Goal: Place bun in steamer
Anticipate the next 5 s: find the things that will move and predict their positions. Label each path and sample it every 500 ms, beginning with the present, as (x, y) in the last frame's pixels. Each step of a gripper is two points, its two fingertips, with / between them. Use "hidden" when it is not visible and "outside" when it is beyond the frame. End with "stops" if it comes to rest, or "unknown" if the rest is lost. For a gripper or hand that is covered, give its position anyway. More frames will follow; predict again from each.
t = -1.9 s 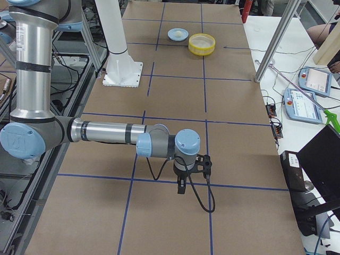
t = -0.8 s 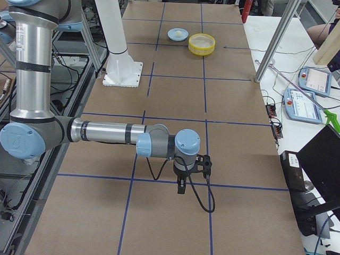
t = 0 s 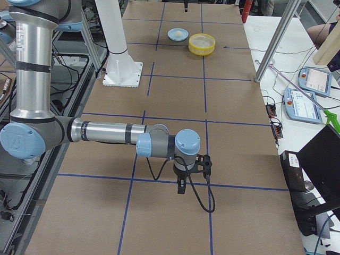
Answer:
white bun: (178, 34) (178, 34) (178, 34) (178, 34) (178, 34) (178, 34) (178, 34) (178, 33) (181, 33) (189, 32) (197, 34)
right gripper: (186, 12)/(186, 8) (184, 24)/(184, 20) (182, 29)/(182, 25) (180, 33)/(181, 30) (179, 37)/(179, 34) (178, 36)/(178, 34) (178, 36)/(178, 34) (178, 35)/(178, 33) (180, 34)/(181, 32) (189, 33)/(189, 31) (197, 36)/(197, 34)

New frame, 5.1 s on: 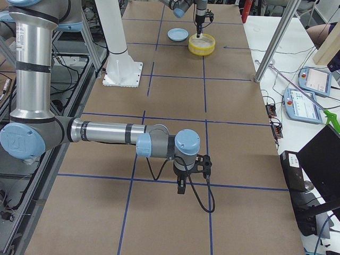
right gripper: (198, 38)/(198, 36) (197, 42)/(197, 39) (197, 44)/(197, 41) (197, 46)/(197, 41) (199, 39)/(199, 35) (201, 28)/(201, 24) (198, 11)/(198, 7) outside outside outside outside

